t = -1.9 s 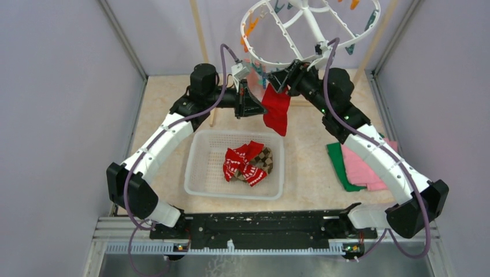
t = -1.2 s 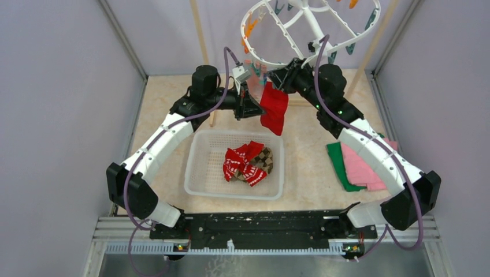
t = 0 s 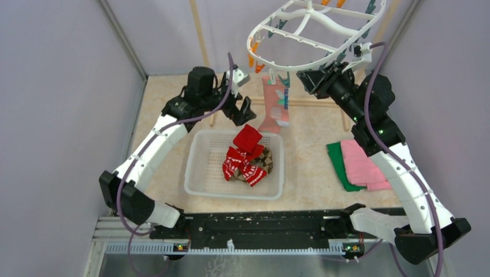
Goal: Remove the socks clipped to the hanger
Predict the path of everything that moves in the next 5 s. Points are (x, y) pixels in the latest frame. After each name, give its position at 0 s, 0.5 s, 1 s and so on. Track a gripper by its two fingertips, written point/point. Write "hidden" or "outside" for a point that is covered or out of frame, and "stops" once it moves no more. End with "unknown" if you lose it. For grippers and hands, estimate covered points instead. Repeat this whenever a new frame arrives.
pink patterned sock: (275, 103) (263, 98) (256, 92) (254, 90) (255, 89) (261, 93) (271, 105) (277, 115) (271, 114) (266, 114) (264, 114)
white round clip hanger: (316, 32) (313, 26) (312, 27) (314, 29) (316, 28) (310, 29) (300, 32) stops
robot's left gripper: (243, 99)/(256, 115) (253, 86)/(262, 97) (245, 83)/(248, 86) (221, 73)/(225, 77) (212, 72)/(217, 76) (214, 76)/(221, 80) (227, 82)/(235, 89) (249, 86)/(257, 93) (266, 82)/(274, 87) (267, 71)/(276, 76) (268, 75)/(277, 79)
robot's right gripper: (299, 72)/(304, 72) (294, 80)/(310, 78) (274, 113)/(287, 109) (239, 99)/(256, 93) (250, 80)/(251, 80) (262, 86)/(262, 85) (272, 112)/(272, 112) (267, 119)/(267, 119) (259, 117)/(259, 117) stops

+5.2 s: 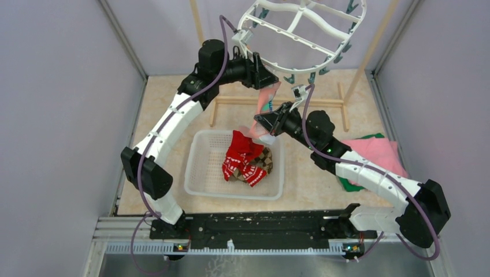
pink patterned sock: (263, 114) (263, 114) (263, 114) (266, 120) (276, 137) (258, 131) (235, 146) (234, 168) stops
robot's left gripper: (269, 75)/(278, 79) (271, 75)/(276, 77) (273, 73)/(274, 73) (273, 72)/(274, 72) (259, 74)/(275, 80) (220, 105)/(237, 113) (182, 103)/(204, 109) (180, 103)/(201, 109) (182, 109)/(202, 115) (175, 109)/(195, 115) (174, 133)/(192, 136)
robot's right gripper: (255, 116)/(255, 116) (254, 116)/(254, 116) (254, 116)/(254, 116) (260, 122)/(260, 122) (277, 144)/(277, 144) (254, 127)/(255, 127) (231, 133)/(231, 133) (241, 164)/(241, 164) (232, 178)/(237, 175) (240, 155)/(261, 145) (321, 141)/(343, 149)

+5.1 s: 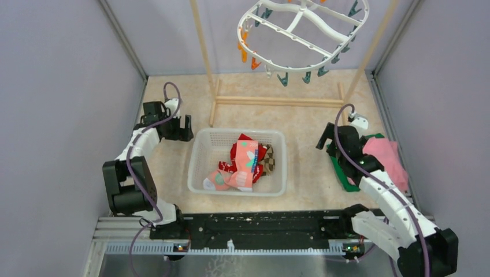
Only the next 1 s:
pink patterned sock: (238, 169) (238, 169) (246, 175)
white plastic basket: (238, 161) (238, 161) (249, 168)
red and white patterned socks: (241, 164) (241, 164) (250, 170)
brown checkered sock: (265, 160) (265, 160) (274, 164)
robot's left gripper: (175, 134)/(193, 136) (180, 130)/(198, 131) (188, 140)/(205, 145)
robot's right gripper: (323, 140)/(345, 148) (345, 131)/(367, 142) (339, 133)/(361, 141)

